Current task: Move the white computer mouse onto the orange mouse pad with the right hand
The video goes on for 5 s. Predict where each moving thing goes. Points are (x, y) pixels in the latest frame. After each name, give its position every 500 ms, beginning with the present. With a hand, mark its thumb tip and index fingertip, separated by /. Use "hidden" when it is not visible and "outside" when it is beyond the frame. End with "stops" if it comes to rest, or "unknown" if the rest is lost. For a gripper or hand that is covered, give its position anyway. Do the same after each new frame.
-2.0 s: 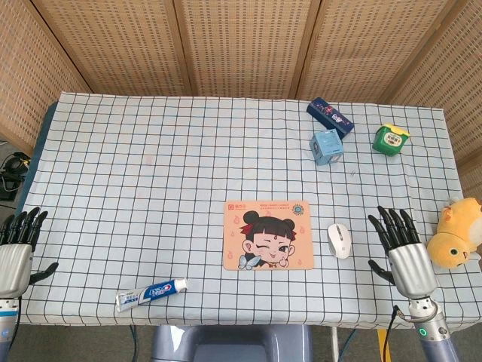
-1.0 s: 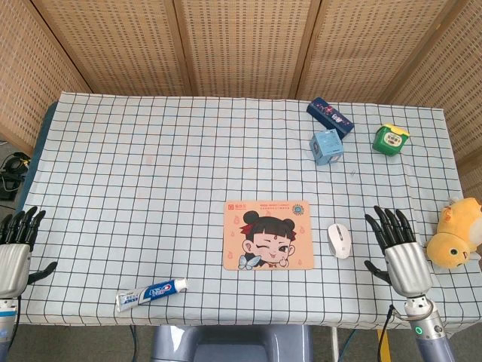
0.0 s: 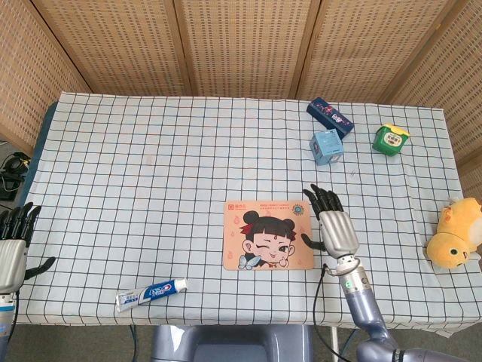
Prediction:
white computer mouse: hidden (340, 241) (340, 241) hidden (340, 241) (346, 243) (352, 245) stops
left robot hand: (55, 258)/(40, 207) (56, 258)/(41, 207) (57, 259)/(42, 207) (57, 259)/(42, 207) (56, 258)/(41, 207) (57, 259)/(41, 207) (57, 259)/(41, 207) (57, 259)/(41, 207) (57, 259)/(41, 207) (60, 260)/(46, 209) (64, 262)/(51, 210)
right robot hand: (302, 235)/(304, 190) (296, 238)/(298, 195) (306, 238)/(307, 196) (313, 236)/(315, 194) (324, 233)/(328, 192) (333, 231)/(339, 191) (340, 231)/(348, 191) (345, 230)/(354, 189) (342, 231)/(347, 184) (356, 242)/(345, 198) (354, 254)/(331, 219)

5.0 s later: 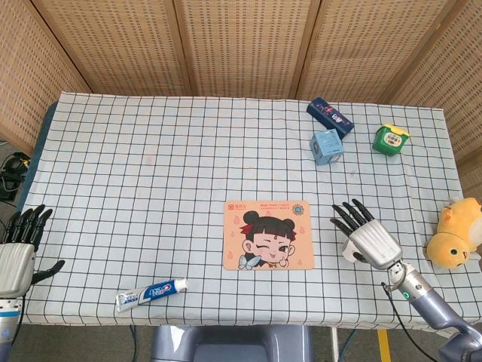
white computer mouse: (355, 246) (355, 246) (355, 246) (355, 246) (355, 246) (355, 248) (345, 239) (313, 231) (286, 235) (275, 237) (272, 237)
right robot hand: (354, 254)/(331, 219) (355, 258)/(330, 228) (365, 258)/(341, 228) (363, 261)/(340, 233) (365, 261)/(345, 235) (361, 261)/(344, 236) (351, 251)/(332, 227) (318, 245)/(296, 227) (288, 250)/(267, 237) (277, 251)/(254, 239) (276, 251)/(248, 237)

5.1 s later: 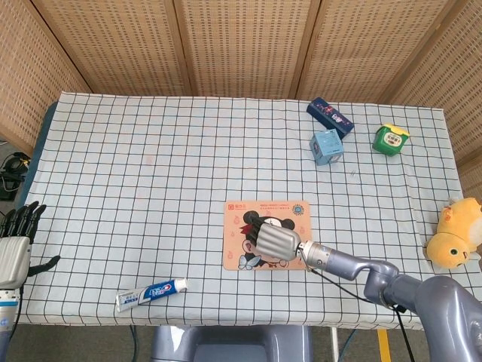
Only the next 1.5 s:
right robot hand: (276, 251)/(247, 237) (276, 253)/(237, 231) (282, 246)/(246, 219) (331, 238)/(304, 208)

